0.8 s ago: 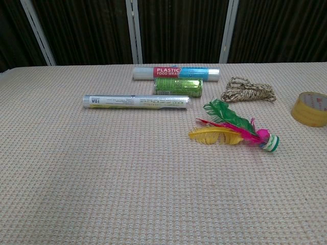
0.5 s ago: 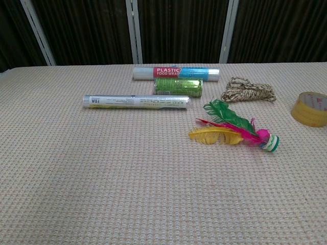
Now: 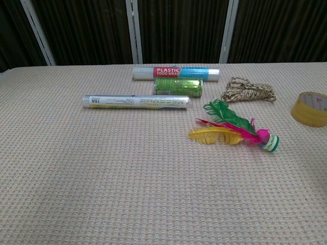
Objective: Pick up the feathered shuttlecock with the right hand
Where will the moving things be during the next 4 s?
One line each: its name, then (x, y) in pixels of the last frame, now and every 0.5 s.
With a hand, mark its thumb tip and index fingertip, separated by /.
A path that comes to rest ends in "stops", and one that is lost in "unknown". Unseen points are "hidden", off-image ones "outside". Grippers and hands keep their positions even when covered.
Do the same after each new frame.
colorful feathered shuttlecock: (235, 128) (235, 128) (235, 128) (235, 128) (235, 128) (239, 121) (282, 105) (318, 94) (322, 105)
right robot hand: outside (286, 143)/(266, 112) (246, 139)/(229, 113) (215, 148)/(199, 126) (209, 142)/(200, 125) (217, 131)/(209, 112) outside outside outside

